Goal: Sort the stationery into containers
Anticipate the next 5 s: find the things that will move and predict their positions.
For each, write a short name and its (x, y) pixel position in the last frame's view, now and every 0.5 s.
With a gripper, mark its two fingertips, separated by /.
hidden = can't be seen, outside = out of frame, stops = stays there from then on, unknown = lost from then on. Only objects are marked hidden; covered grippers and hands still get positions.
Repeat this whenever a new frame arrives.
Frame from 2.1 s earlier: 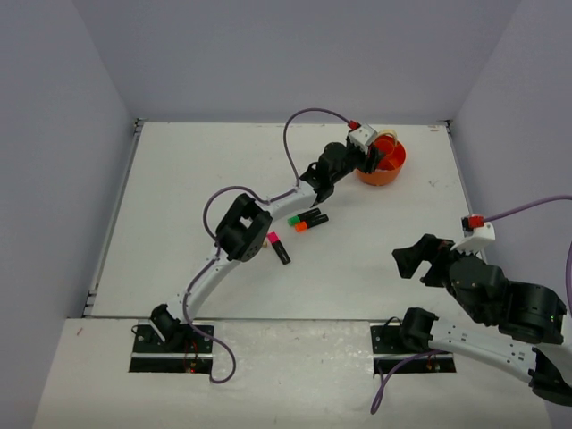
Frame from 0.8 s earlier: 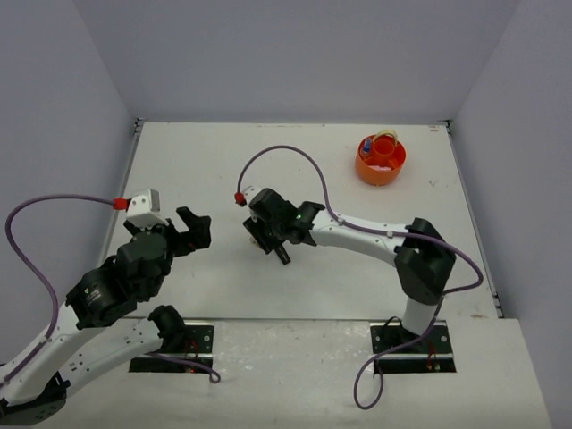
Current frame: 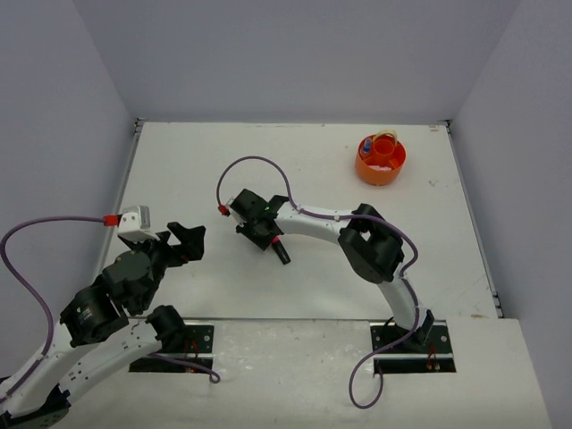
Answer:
robot's right gripper: (263, 245)/(265, 242) (294, 199)/(295, 198) (409, 159)/(411, 160) (407, 151)/(409, 152) (399, 150)/(408, 152) (314, 153)/(333, 149) (257, 226)/(267, 209) (261, 234)/(266, 218) (263, 242)/(265, 235) (260, 245)/(264, 228) (258, 238)/(258, 237)

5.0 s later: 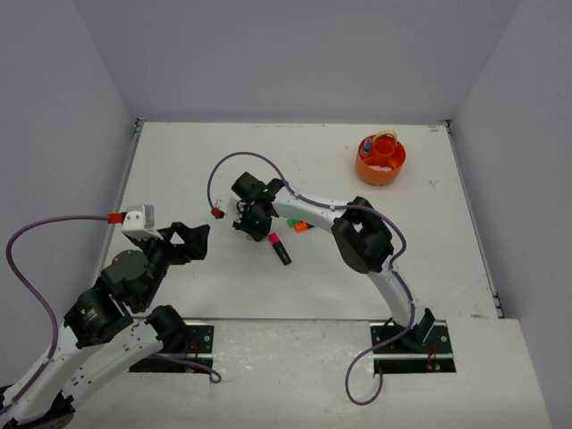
grey rectangular eraser: (255, 234) (256, 207) (385, 161) (401, 151) (400, 154) (395, 163) stops
pink-capped highlighter: (280, 248) (280, 248) (280, 248) (280, 248) (280, 248) (280, 248) (280, 248) (280, 248) (280, 248) (281, 247) (290, 219)
robot's right gripper: (258, 238)/(258, 237) (255, 224)/(256, 223) (394, 151)/(395, 151) (404, 148)/(405, 149) (399, 148)/(408, 153) (374, 151)/(387, 156) (281, 233)/(298, 226) (270, 247)/(283, 240) (269, 241)/(280, 235) (271, 238)/(277, 235) (276, 212)/(282, 209)

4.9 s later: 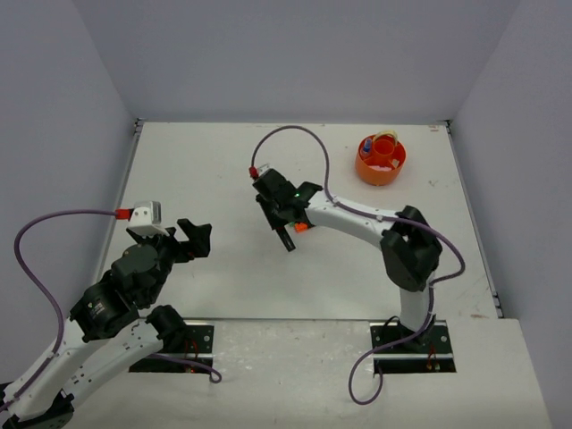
pink-capped highlighter: (283, 234) (331, 173) (378, 137) (389, 131) hidden hidden (386, 145) stops
green-capped highlighter: hidden (304, 216) (304, 216) (304, 216) (304, 216) (304, 216) (304, 216) (304, 216) (301, 216) (302, 216) (301, 196)
robot's right gripper: (274, 220)/(280, 217) (386, 106)/(392, 108) (392, 112)/(398, 113) (394, 114)/(400, 116) (383, 122)/(401, 125) (303, 145)/(329, 128) (310, 214)/(324, 194) (308, 218)/(318, 200) (296, 223)/(303, 206) (293, 221)/(296, 213) (291, 211)/(293, 205)

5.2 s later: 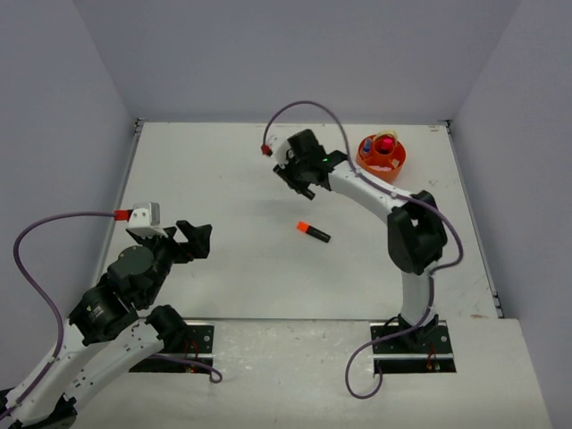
green-capped highlighter: (300, 188) (343, 159) (386, 130) (391, 130) hidden hidden (387, 150) (387, 150) (387, 150) (387, 150) hidden
orange-capped highlighter: (314, 231) (314, 231) (314, 231) (314, 231) (314, 231) (314, 231) (314, 231) (313, 231) (335, 201) (395, 118) (391, 130)
robot's right gripper: (293, 184)/(297, 178) (398, 106)/(407, 108) (395, 115)/(402, 118) (393, 122)/(401, 124) (384, 125)/(402, 130) (342, 128)/(362, 124) (295, 231)/(307, 218) (301, 231)/(307, 225) (305, 207)/(309, 202) (392, 109)/(399, 111) (399, 113)/(406, 115)

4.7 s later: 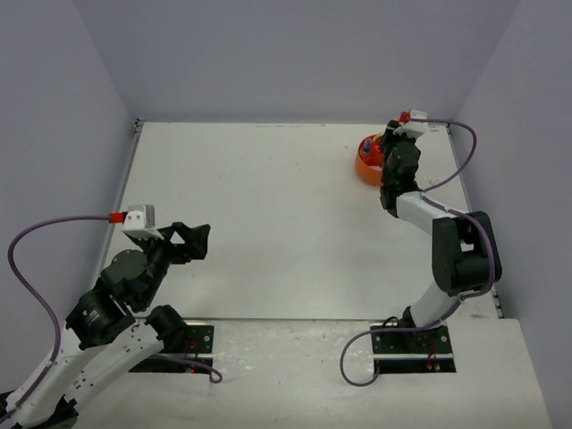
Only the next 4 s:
orange-capped highlighter: (390, 134) (392, 128) (392, 129) hidden hidden hidden (382, 146) stops
robot's left gripper: (174, 226)/(207, 225) (175, 226)/(207, 225) (176, 226)/(209, 224) (176, 226)/(209, 224) (176, 226)/(209, 224) (172, 224)/(206, 220) (158, 224)/(193, 216) (129, 221)/(164, 205) (138, 214)/(172, 202)
robot's right gripper: (392, 122)/(399, 124) (397, 114)/(404, 115) (394, 117)/(401, 118) (393, 120)/(400, 122) (384, 123)/(403, 126) (387, 145)/(424, 148) (402, 208)/(438, 210) (400, 225)/(435, 229) (398, 227)/(433, 230)

